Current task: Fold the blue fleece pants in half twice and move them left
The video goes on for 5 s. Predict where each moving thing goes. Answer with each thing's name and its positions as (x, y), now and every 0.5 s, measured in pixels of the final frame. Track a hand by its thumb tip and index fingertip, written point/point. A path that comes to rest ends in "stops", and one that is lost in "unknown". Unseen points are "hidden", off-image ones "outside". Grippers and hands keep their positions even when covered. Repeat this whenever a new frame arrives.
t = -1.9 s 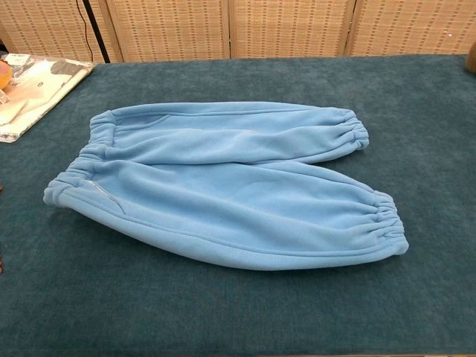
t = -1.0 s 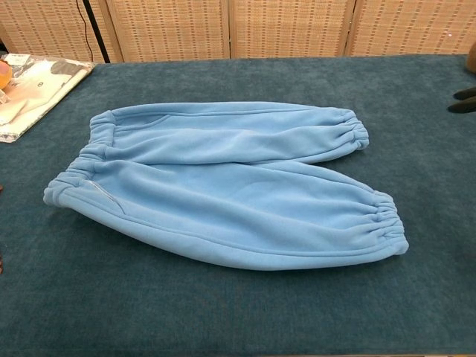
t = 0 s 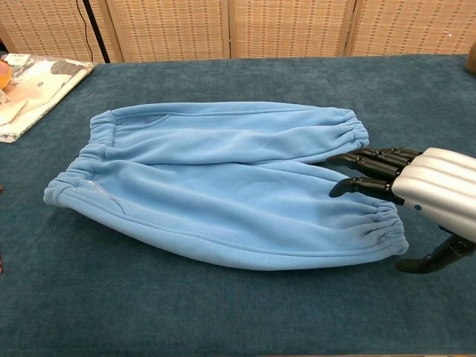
blue fleece pants: (229, 183) (229, 183) (228, 181) (228, 180) (229, 176) (229, 173) (230, 173) (231, 172) (233, 168) (237, 157) (237, 133)
left robot hand: outside outside outside outside (8, 205)/(73, 126) (22, 219)/(86, 144) (61, 215)/(101, 163) (72, 199)/(87, 180) (74, 177)/(86, 164) (73, 154)/(82, 139) (80, 105)/(86, 90)
right robot hand: (397, 266)/(331, 195) (366, 260)/(325, 213) (352, 248)/(330, 225) (348, 242)/(331, 219) (347, 223)/(335, 205) (346, 213)/(338, 198) (349, 213)/(340, 197) (350, 211)/(341, 196) (353, 208)/(345, 193) (353, 160)/(353, 147) (356, 106)/(358, 93)

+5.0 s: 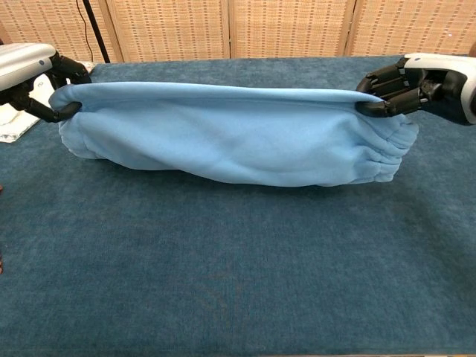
blue fleece pants: (237, 133) (236, 130) (236, 130) (235, 134) (233, 135) (233, 135) (233, 135) (233, 135) (233, 135) (232, 135) (224, 133)
left robot hand: (80, 105)/(86, 90) (92, 103)/(97, 89) (96, 105)/(108, 83) (89, 104)/(112, 60) (68, 92)/(89, 35) (5, 97)/(22, 16) outside outside outside outside outside
right robot hand: (356, 106)/(358, 93) (349, 99)/(352, 87) (345, 96)/(345, 83) (348, 99)/(342, 64) (369, 98)/(355, 32) (387, 133)/(354, 82) (375, 162)/(337, 119) (377, 165)/(332, 118) (372, 163)/(339, 125) (356, 149)/(341, 123) (332, 129)/(332, 106)

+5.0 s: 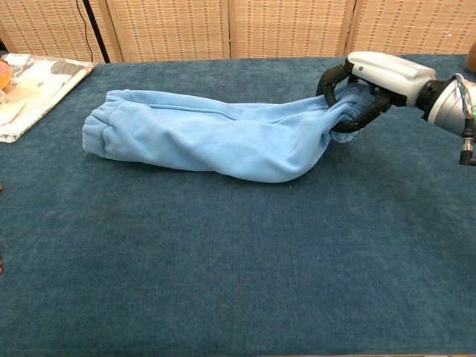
blue fleece pants: (224, 133) (208, 125) (190, 121) (168, 120) (156, 121) (157, 121) stops
left robot hand: outside outside outside outside outside outside outside outside (56, 105)/(125, 14) (118, 114)/(196, 38) (87, 135)/(157, 65)
right robot hand: (332, 129)/(332, 106) (279, 93)/(277, 73) (217, 87)/(215, 66) (153, 97)/(151, 74) (129, 105)/(123, 71) (128, 112)/(110, 37) (171, 88)/(155, 5) (347, 87)/(343, 2) (452, 86)/(456, 1) outside outside

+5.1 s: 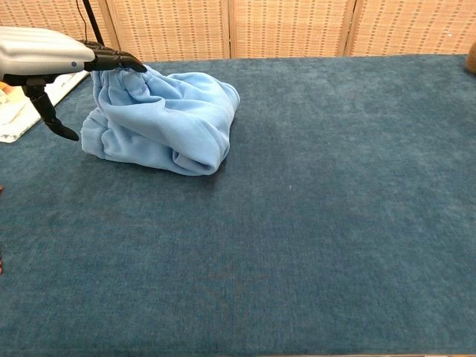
blue fleece pants: (160, 121) (159, 123) (161, 125) (162, 124) (162, 121) (161, 115) (125, 78) (46, 88) (38, 121) (34, 130) (33, 132)
left robot hand: (77, 139)/(146, 71) (81, 155)/(138, 86) (100, 159)/(150, 91) (107, 157)/(153, 90) (114, 145)/(153, 87) (111, 124)/(144, 83) (73, 80)/(106, 32) (0, 89)/(7, 38) (0, 128)/(3, 77) outside outside

